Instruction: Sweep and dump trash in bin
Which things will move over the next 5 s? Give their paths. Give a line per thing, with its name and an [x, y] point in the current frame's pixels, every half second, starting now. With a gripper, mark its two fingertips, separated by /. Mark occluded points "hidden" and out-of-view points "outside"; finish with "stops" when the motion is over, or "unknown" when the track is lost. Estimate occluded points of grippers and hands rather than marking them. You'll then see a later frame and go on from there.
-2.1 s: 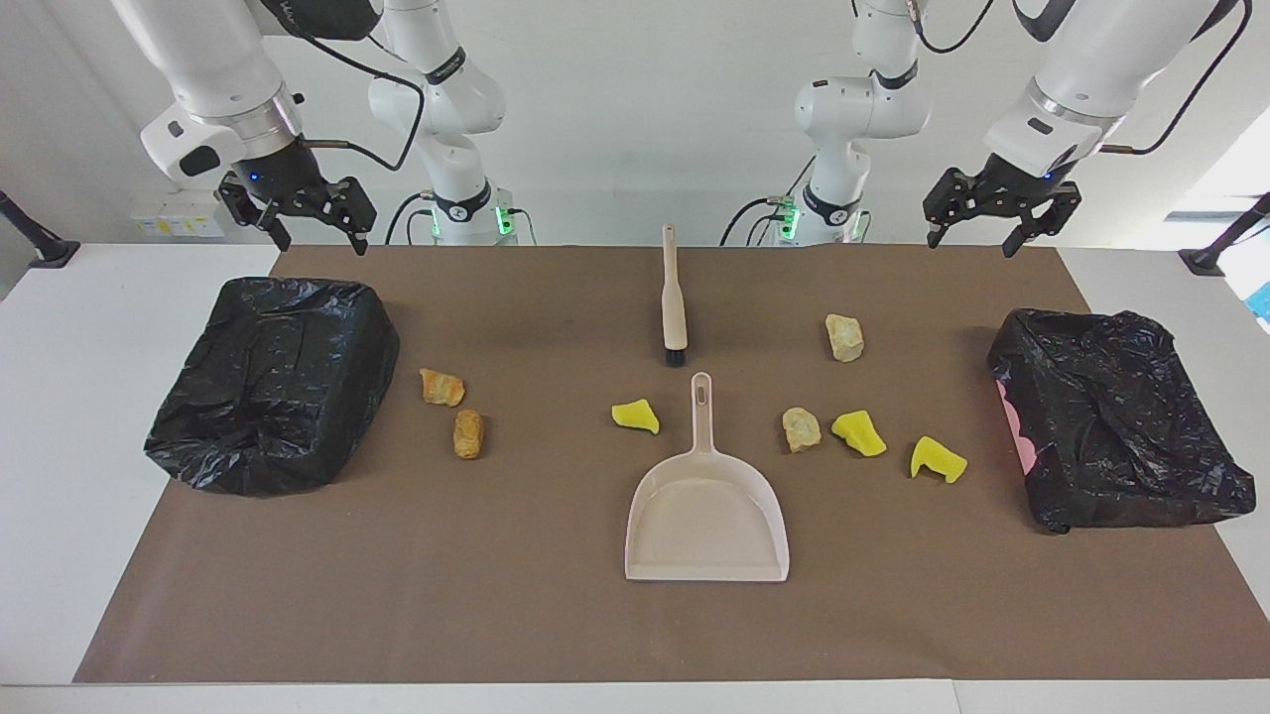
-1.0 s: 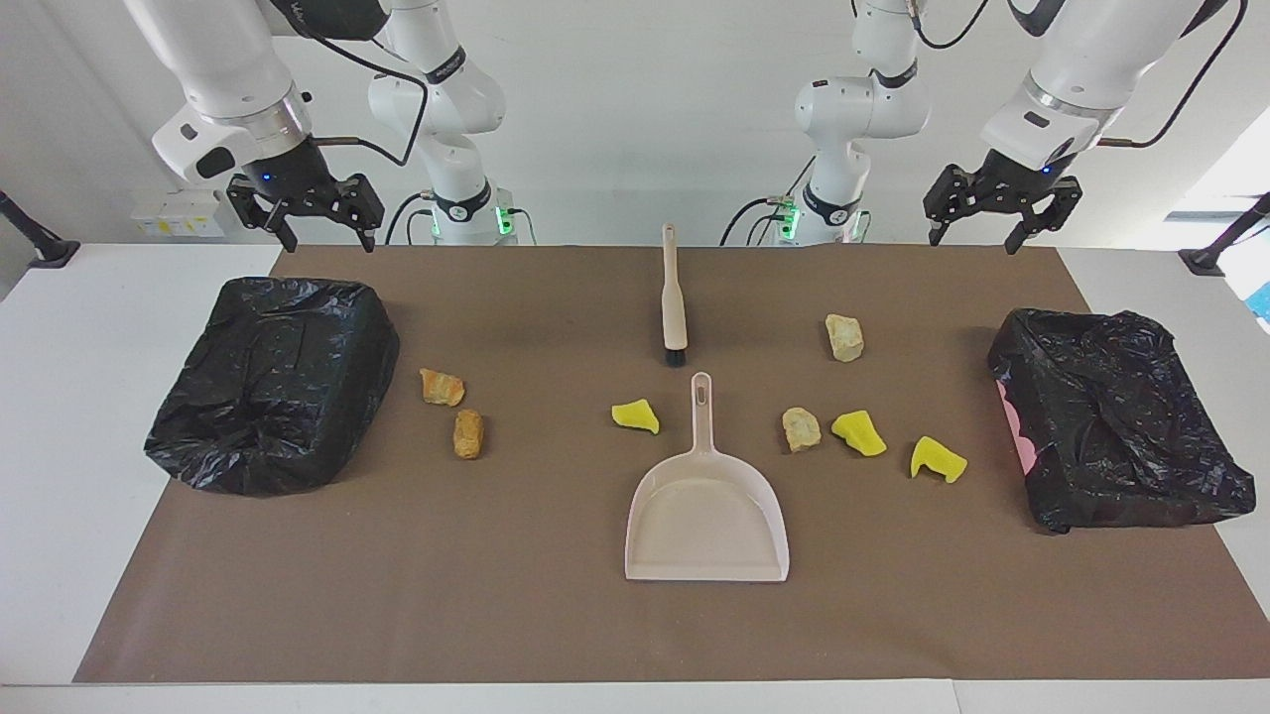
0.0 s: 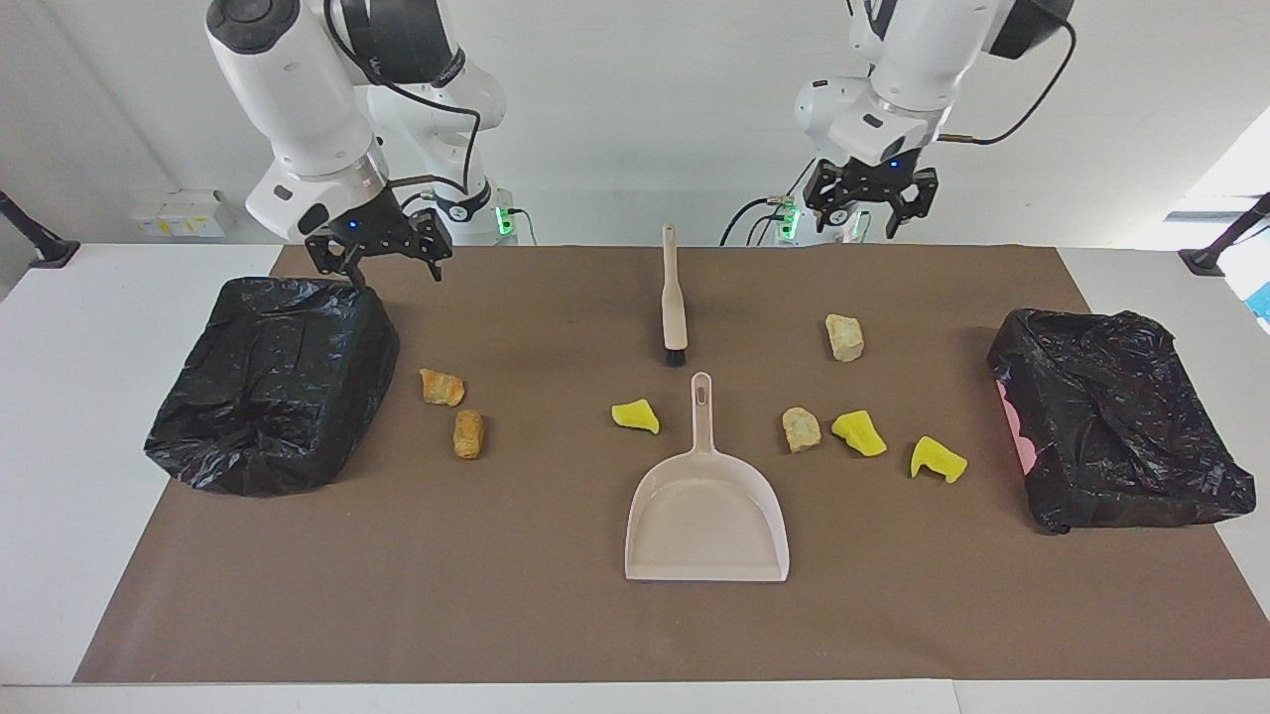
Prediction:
beige dustpan: [707, 506] [707, 506] [707, 506] [707, 506] [705, 506] [691, 509] [654, 512] [622, 496] [649, 438] [665, 411] [671, 392]
beige hand brush: [673, 301] [673, 301] [673, 301] [673, 301] hidden [663, 298] hidden [763, 333] [903, 391] [946, 411] [977, 434]
robot's left gripper: [749, 220]/[808, 226] [682, 222]/[734, 226] [648, 236]/[694, 240] [646, 248]/[688, 253] [655, 253]/[677, 255] [664, 255]/[677, 256] [695, 263]/[709, 263] [785, 290]/[801, 289] [884, 334]/[900, 332] [935, 365]/[951, 361] [942, 378]/[958, 375]
robot's right gripper: [414, 317]/[483, 304] [517, 366]/[582, 358] [608, 412]/[670, 410] [664, 428]/[721, 429] [686, 430]/[709, 431] [677, 436]/[697, 437] [610, 421]/[631, 418] [568, 404]/[588, 396] [586, 374]/[599, 360] [600, 367]/[608, 352] [607, 368]/[612, 352]

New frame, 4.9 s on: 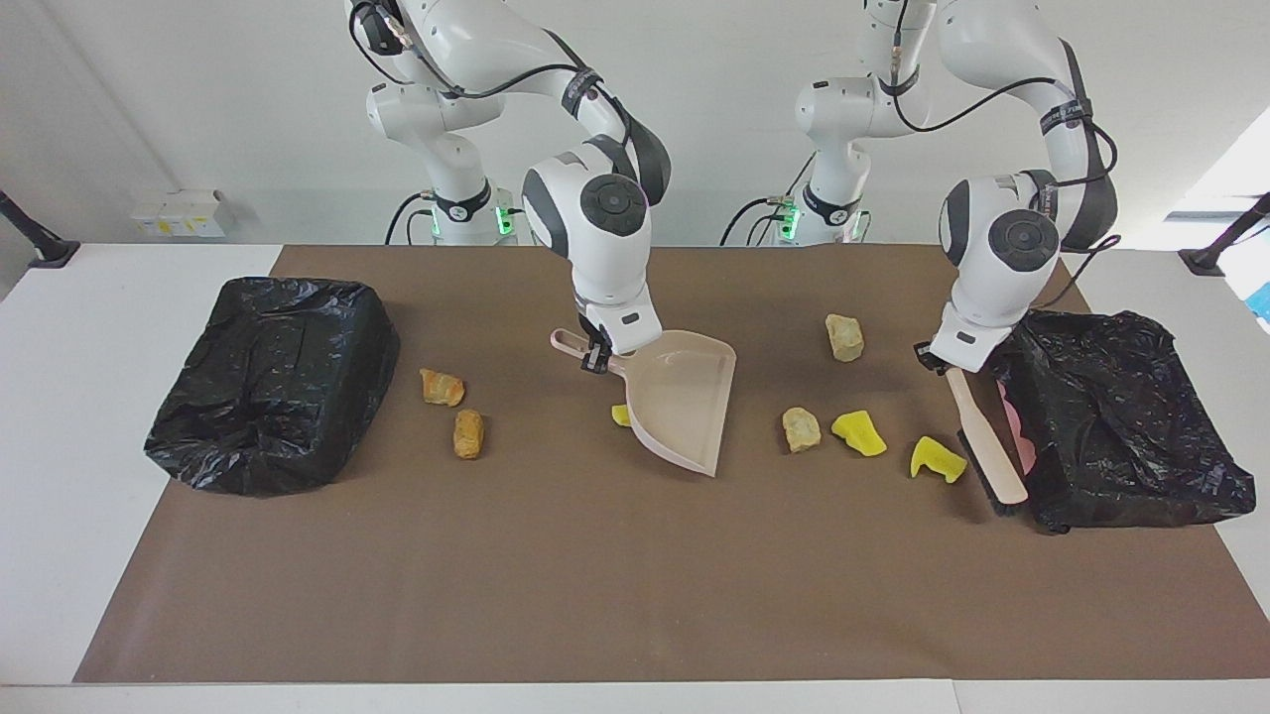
beige hand brush: [984, 434] [938, 432] [885, 428] [776, 393] [727, 368] [766, 324] [839, 310] [877, 304] [860, 314] [811, 359] [753, 361]
yellow sponge piece: [857, 432] [843, 431] [826, 428] [724, 410] [672, 389] [661, 385] stops
notched yellow-green sponge piece: [939, 460] [899, 458] [853, 456] [751, 449] [707, 432] [700, 430] stops
pale bread chunk: [802, 428] [798, 428] [794, 428] [745, 401] [695, 383] [686, 379] stops
pale bread chunk: [843, 337] [843, 337] [843, 337] [843, 337] [843, 337] [843, 337] [843, 337] [843, 337] [840, 338] [789, 375] [735, 393]
robot's left gripper: [943, 378]/[959, 374] [917, 376]/[933, 374] [828, 360]/[844, 361] [754, 331]/[768, 333] [721, 300]/[735, 303] [761, 254]/[777, 255] [819, 247]/[833, 243] [834, 246]/[846, 239] [806, 273]/[818, 267] [766, 315]/[778, 310] [727, 313]/[740, 311]

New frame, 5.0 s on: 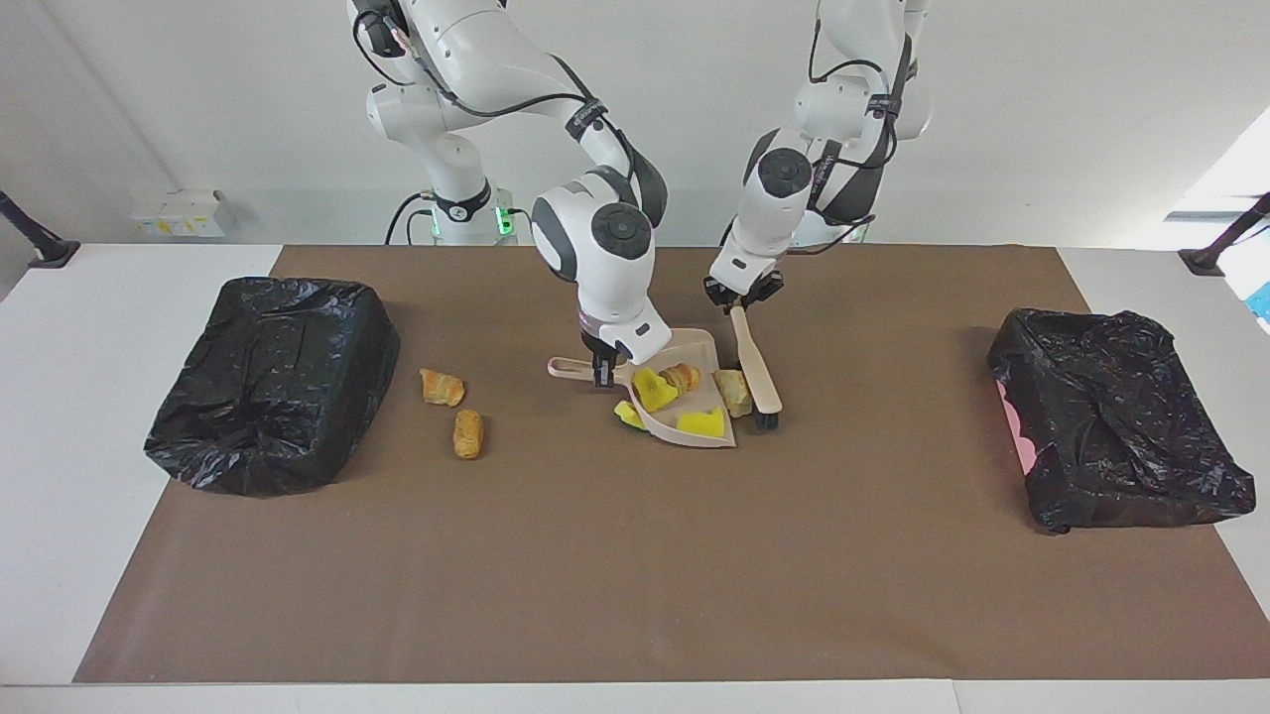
beige dustpan: [669, 387] [666, 387] [663, 387] [666, 382] [630, 376] [527, 369] [391, 350] [281, 324] [238, 315] [199, 304] [195, 290]
beige hand brush: [752, 361] [739, 354] [721, 343] [730, 336] [743, 340] [723, 312] [701, 290] stops
yellow sponge piece: [653, 389] [649, 392] [646, 394] [647, 391] [609, 389] [505, 386] [372, 371] [259, 342] [216, 330] [194, 315] [233, 307]
notched yellow-green sponge piece: [701, 422] [694, 422] [683, 421] [682, 417] [645, 416] [540, 413] [408, 394] [292, 368] [249, 360] [218, 353] [218, 338]
pale bread chunk: [679, 377] [672, 378] [663, 377] [664, 372] [632, 368] [530, 361] [399, 342] [291, 316] [250, 308] [238, 309] [298, 321]
pale bread chunk: [734, 393] [718, 388] [693, 377] [698, 373] [672, 365] [570, 355] [434, 339] [326, 317] [285, 312] [272, 316] [333, 321]
robot's left gripper: [727, 313]/[740, 311] [681, 297]/[694, 297] [689, 282]/[703, 282] [710, 279]/[724, 278] [721, 283]/[736, 281] [701, 260]/[715, 258] [678, 238]/[690, 236] [676, 243]/[688, 241] [672, 243]/[695, 242] [676, 256]/[725, 259] [756, 293]/[815, 296]
robot's right gripper: [602, 384]/[603, 368] [596, 384]/[597, 368] [592, 383]/[594, 367] [588, 374]/[590, 358] [531, 372]/[535, 354] [429, 375]/[433, 356] [306, 363]/[309, 345] [174, 320]/[180, 301] [82, 290]/[90, 271] [119, 275]/[128, 258] [91, 247]/[102, 231]

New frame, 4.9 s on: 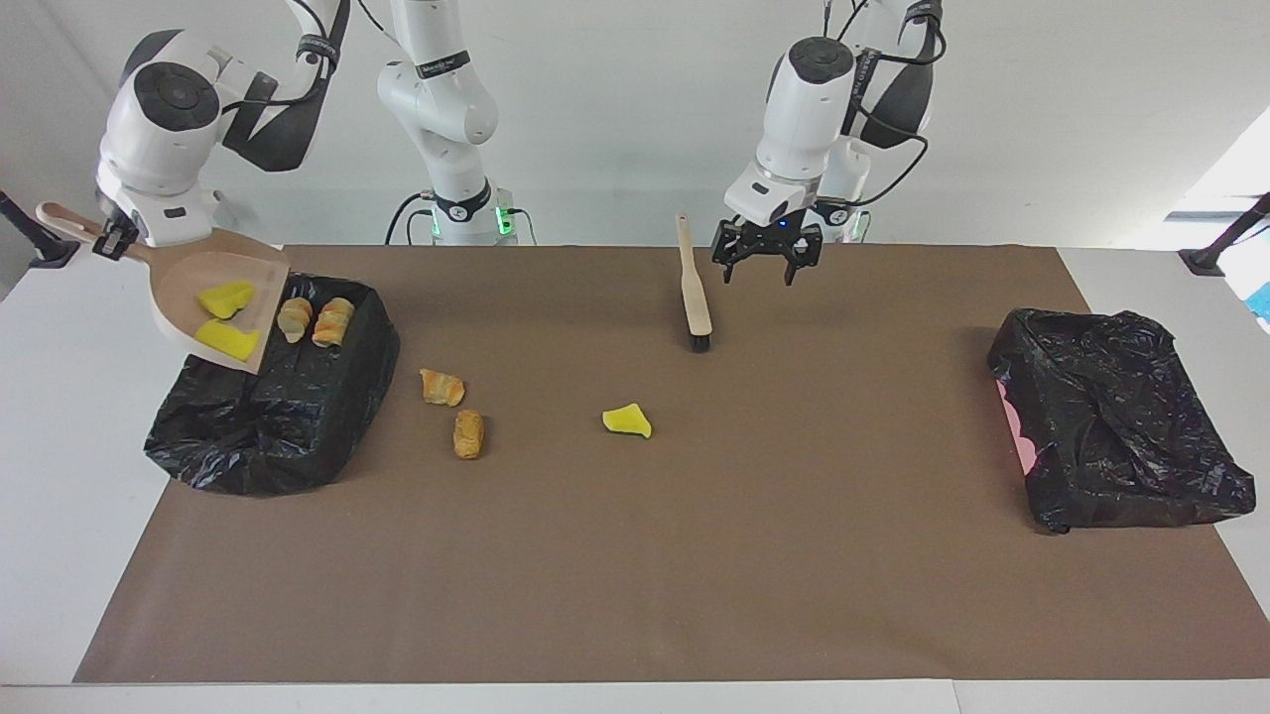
beige dustpan: [204, 292] [169, 288] [142, 264] [121, 245] [121, 244] [159, 264] [156, 262] [185, 255] [319, 290] [413, 329] [506, 368]
yellow sponge piece: [226, 299] [252, 325] [249, 333] stops
notched yellow-green sponge piece: [228, 339] [191, 335] [174, 317] [161, 303] [163, 301] [204, 322] [263, 342] [292, 351] stops
robot's left gripper: [730, 282]/[787, 283] [849, 291]/[917, 298] [925, 244]/[1001, 251] [930, 242]/[1005, 250] [936, 241]/[1011, 248] [943, 243]/[1017, 249] [953, 239]/[1028, 245] stops
robot's right gripper: [111, 253]/[121, 237] [57, 234]/[68, 217] [57, 217]/[66, 200] [28, 188]/[37, 171] [27, 186]/[36, 169] [69, 213]/[76, 196] [56, 178]/[65, 162] [107, 200]/[116, 186] [236, 251]/[245, 237] [325, 300]/[334, 285] [430, 318]/[443, 305]

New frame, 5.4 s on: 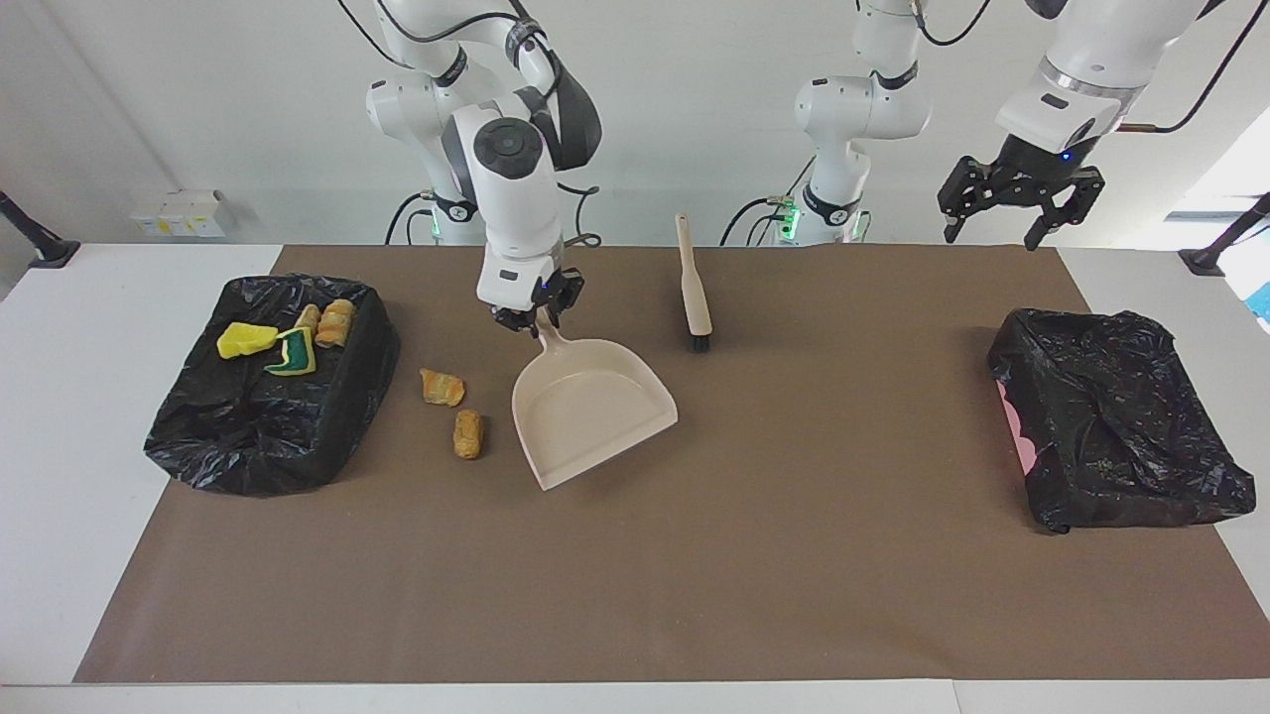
beige dustpan: [587, 403] [627, 428] [693, 481] [698, 492] [700, 501] stops
beige hand brush: [693, 290] [693, 290] hidden hidden hidden [693, 290] [693, 290] [693, 290] [693, 290] [677, 292] [643, 293]
robot's left gripper: [953, 238]/[1028, 244] [952, 235]/[1026, 241] [950, 235]/[1024, 241] [949, 234]/[1022, 240] [947, 250]/[1020, 256] [878, 315]/[949, 326] [778, 364]/[843, 375] [701, 394]/[760, 398] [675, 425]/[731, 424] [685, 434]/[719, 433] [696, 435]/[715, 435]
robot's right gripper: [528, 333]/[545, 325] [606, 354]/[625, 351] [676, 401]/[695, 400] [673, 433]/[715, 429] [655, 360]/[713, 354] [663, 283]/[716, 275] [662, 257]/[710, 253] [665, 256]/[705, 253] [675, 258]/[695, 257] [672, 262]/[684, 262] [631, 250]/[645, 251]

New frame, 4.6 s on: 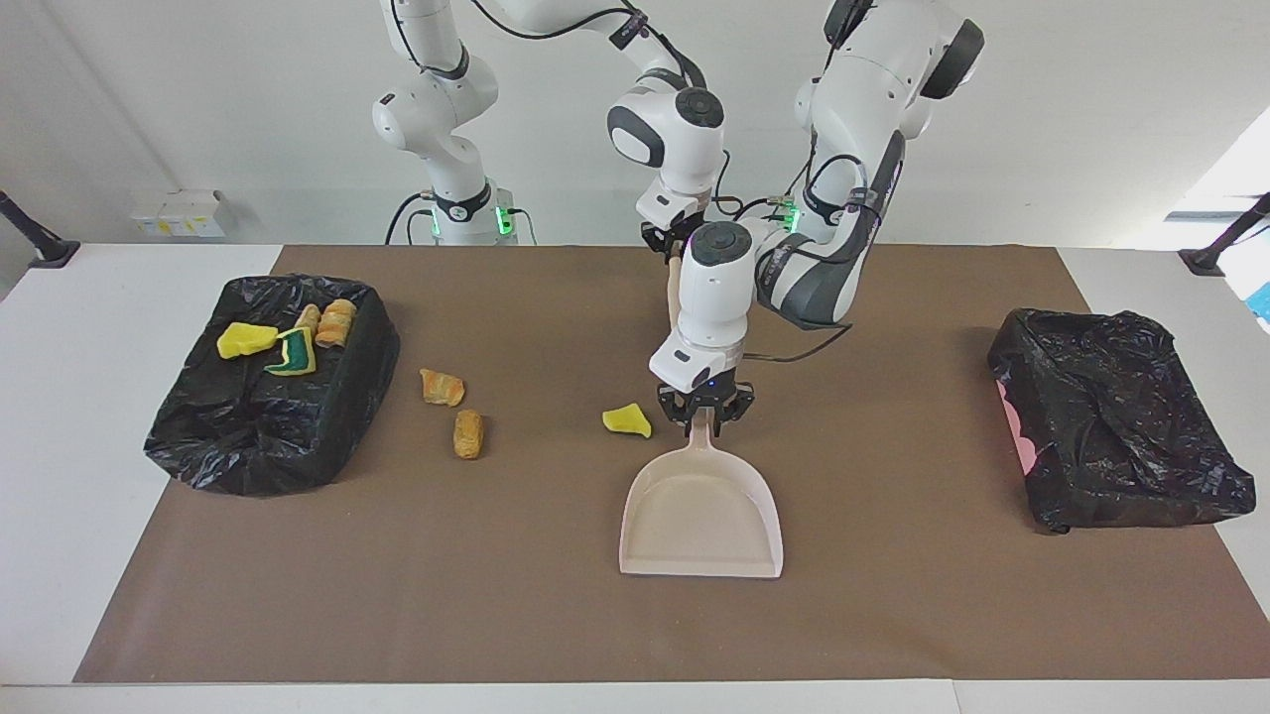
beige dustpan: [701, 502] [708, 506] [742, 483] [765, 465] [751, 446] [729, 431] [713, 421] [707, 416] [709, 410] [713, 405] [840, 386]
beige hand brush: [677, 292] [638, 293] [531, 331] [441, 346] [440, 359] [481, 380] [552, 386] [643, 375] [640, 382] [636, 387] [643, 314]
small yellow sponge piece: [627, 420] [627, 420] [627, 420] [627, 420] [627, 420] [627, 420] [631, 409] [689, 403] [710, 407] [731, 411] [860, 390]
golden croissant piece: [442, 387] [442, 387] [442, 387] [442, 387] [459, 391] [502, 400] [565, 400] [654, 387] [672, 391] [691, 395] [812, 375]
golden bread roll piece: [468, 432] [468, 432] [468, 432] [468, 432] [468, 432] [513, 440] [603, 439] [677, 433] [699, 435] [721, 438] [855, 422]
robot's left gripper: [688, 434]/[716, 433] [699, 434]/[718, 435] [768, 404]/[787, 410] [818, 398]/[834, 410] [815, 402]/[823, 417] [791, 396]/[798, 411] [777, 395]/[783, 410] [771, 392]/[776, 407] [774, 389]/[778, 403] [806, 391]/[809, 405] [910, 369]/[917, 384]
robot's right gripper: [669, 262]/[681, 262] [624, 248]/[637, 250] [537, 286]/[551, 289] [448, 296]/[462, 301] [438, 308]/[452, 312] [477, 338]/[491, 339] [535, 338]/[549, 337] [625, 333]/[638, 331] [652, 342]/[666, 340] [605, 301]/[620, 299] [625, 263]/[639, 261]

